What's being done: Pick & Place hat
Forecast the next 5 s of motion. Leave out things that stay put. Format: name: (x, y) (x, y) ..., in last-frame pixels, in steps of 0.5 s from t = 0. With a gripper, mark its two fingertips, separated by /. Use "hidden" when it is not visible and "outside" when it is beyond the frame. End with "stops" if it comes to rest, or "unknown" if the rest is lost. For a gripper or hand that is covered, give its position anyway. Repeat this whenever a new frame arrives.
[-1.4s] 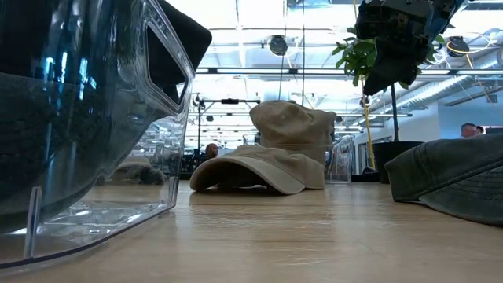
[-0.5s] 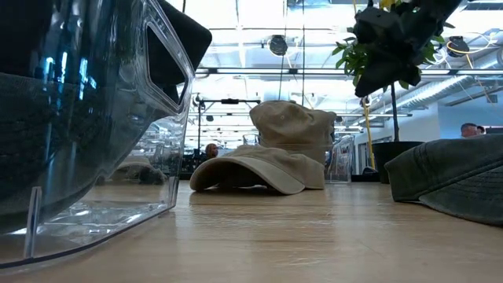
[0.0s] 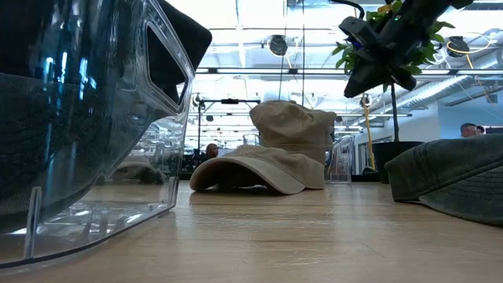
light beige baseball cap: (130, 170) (130, 170) (130, 170) (130, 170) (133, 170) (146, 169) (147, 168) (153, 162) (159, 157) (165, 152) (169, 144)
robot's left gripper: (105, 142)/(121, 142) (105, 153)/(119, 153) (107, 161)/(122, 161) (106, 168)/(121, 170) (113, 174)/(126, 176) (131, 173)/(142, 173) (128, 173)/(135, 174) (122, 185)/(124, 186) (137, 159)/(137, 159) (153, 110)/(153, 110) (154, 106)/(154, 106)
robot's right gripper: (344, 97)/(344, 97) (338, 95)/(338, 95) (338, 95)/(338, 95) (338, 95)/(338, 95) (337, 94)/(337, 94) (337, 93)/(337, 93) (334, 91)/(334, 91) (327, 86)/(327, 86) (327, 87)/(327, 87) (326, 88)/(328, 89) (301, 68)/(309, 76)

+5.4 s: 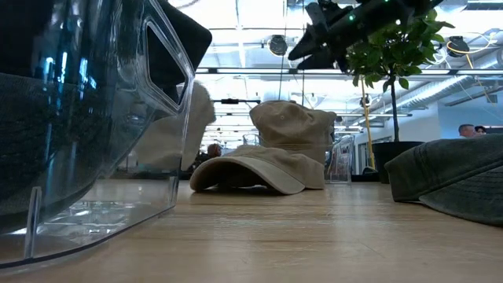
light beige baseball cap: (171, 127) (196, 113) (209, 107) (214, 105) (219, 102) (230, 96) (269, 94) (297, 79) (296, 83) (295, 86) (293, 93)
robot's left gripper: (166, 76)/(166, 76) (188, 59)/(188, 59) (194, 62)/(194, 62) (200, 58)/(200, 58) (210, 48)/(210, 48) (214, 45)/(215, 44) (215, 47)/(218, 44) (239, 47)/(245, 39) (270, 83)/(275, 79) (284, 102)/(289, 99) (282, 108)/(288, 106)
robot's right gripper: (287, 58)/(295, 67) (282, 27)/(286, 37) (248, 32)/(251, 44) (222, 32)/(226, 41) (228, 60)/(229, 67) (231, 64)/(232, 69) (252, 69)/(252, 69) (285, 56)/(285, 56) (286, 78)/(286, 78) (285, 67)/(285, 67) (283, 64)/(283, 64)

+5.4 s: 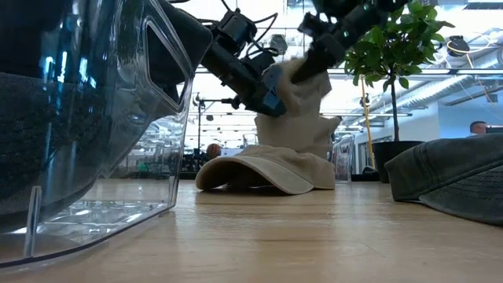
light beige baseball cap: (292, 101) (294, 112) (296, 119) (296, 119) (294, 118) (288, 120) (280, 121) (271, 122) (268, 122) (274, 125) (278, 126)
robot's left gripper: (279, 112)/(285, 110) (275, 109)/(281, 106) (262, 79)/(268, 75) (242, 64)/(247, 60) (234, 71)/(239, 67) (224, 64)/(228, 59) (207, 68)/(213, 64) stops
robot's right gripper: (290, 83)/(290, 83) (288, 97)/(288, 97) (296, 107)/(296, 107) (297, 109)/(298, 110) (299, 106)/(303, 108) (305, 76)/(312, 79) (312, 44)/(316, 49) (311, 65)/(311, 66) (262, 78)/(262, 78) (266, 108)/(266, 108) (291, 116)/(291, 116)

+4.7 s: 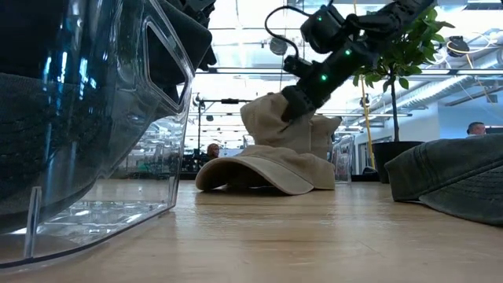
dark green baseball cap: (461, 178) (461, 178) (461, 178) (461, 178) (461, 178) (461, 178) (461, 178) (464, 177) (451, 169) (387, 131) (311, 88)
robot's left gripper: (208, 68)/(214, 63) (207, 69)/(213, 63) (209, 65)/(215, 60) (212, 60)/(215, 56) (173, 38)/(173, 38) (154, 47)/(154, 46) (156, 51)/(156, 51) (159, 48)/(159, 47) (160, 47)/(160, 46) (190, 15)/(188, 3) (201, 6)/outside
robot's right gripper: (282, 119)/(282, 119) (297, 99)/(297, 99) (326, 87)/(326, 87) (357, 87)/(357, 87) (458, 80)/(458, 80) outside outside outside outside (398, 62)/(398, 62) (316, 10)/(316, 10)

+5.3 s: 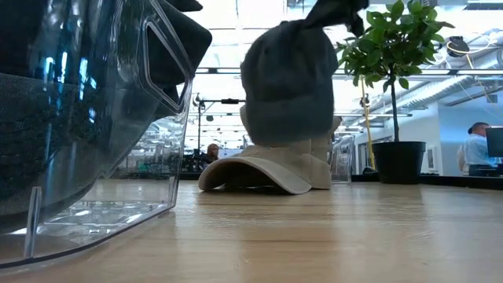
dark green baseball cap: (289, 83) (273, 81) (258, 70) (249, 58) (245, 61) hidden hidden hidden (51, 79) (46, 71) (43, 67)
robot's left gripper: (202, 4)/outside (230, 26)/(243, 12) (246, 30)/(256, 15) (246, 33)/(252, 22) (246, 17)/(246, 17) outside outside outside outside outside outside
robot's right gripper: (302, 28)/(302, 28) (280, 35)/(280, 35) (280, 26)/(280, 26) (274, 9)/(274, 9) (290, 37)/(293, 44) (320, 60)/(325, 67) (357, 89)/(357, 90) (369, 78)/(369, 78) (354, 58)/(354, 58) (341, 43)/(341, 43) (328, 43)/(328, 44)

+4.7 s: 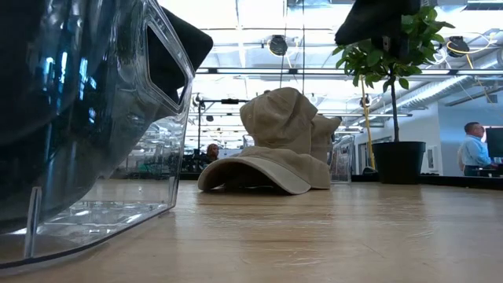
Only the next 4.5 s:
robot's left gripper: outside outside outside outside outside outside (177, 34)/(177, 34) (185, 57)/(185, 56) (189, 55)/(190, 54) (190, 52)/(190, 51)
robot's right gripper: (336, 44)/(336, 44) (325, 45)/(325, 46) (324, 45)/(324, 45) (324, 46)/(324, 46) (322, 48)/(322, 48) (319, 56)/(319, 56) (300, 88)/(300, 88) (329, 142)/(334, 147) (324, 150)/(333, 162) (311, 165)/(320, 179)

